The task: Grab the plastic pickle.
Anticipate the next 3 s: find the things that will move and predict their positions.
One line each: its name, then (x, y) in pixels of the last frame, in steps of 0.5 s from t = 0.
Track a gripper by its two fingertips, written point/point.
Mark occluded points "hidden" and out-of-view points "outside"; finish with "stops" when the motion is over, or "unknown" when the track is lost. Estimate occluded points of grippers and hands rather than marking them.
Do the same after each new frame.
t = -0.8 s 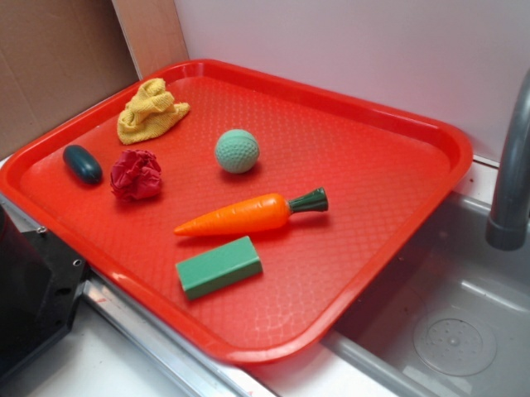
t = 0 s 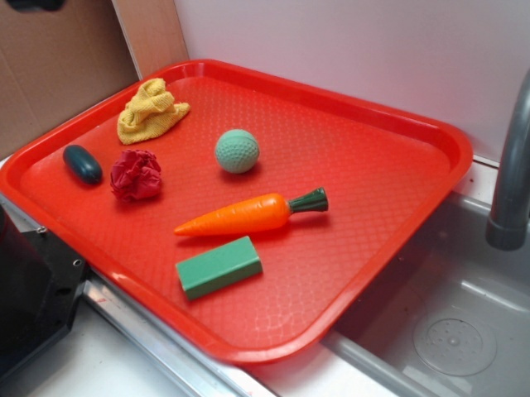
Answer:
dark green plastic pickle: (83, 164) (83, 164) (83, 164) (82, 164) (71, 169) (71, 171) (70, 159)
robot's right gripper: outside/(52, 14) (36, 54)/(106, 43) (71, 104)/(134, 90) (61, 147)/(121, 129) (45, 181)/(102, 161) (58, 187)/(96, 172) (65, 160)/(106, 156)

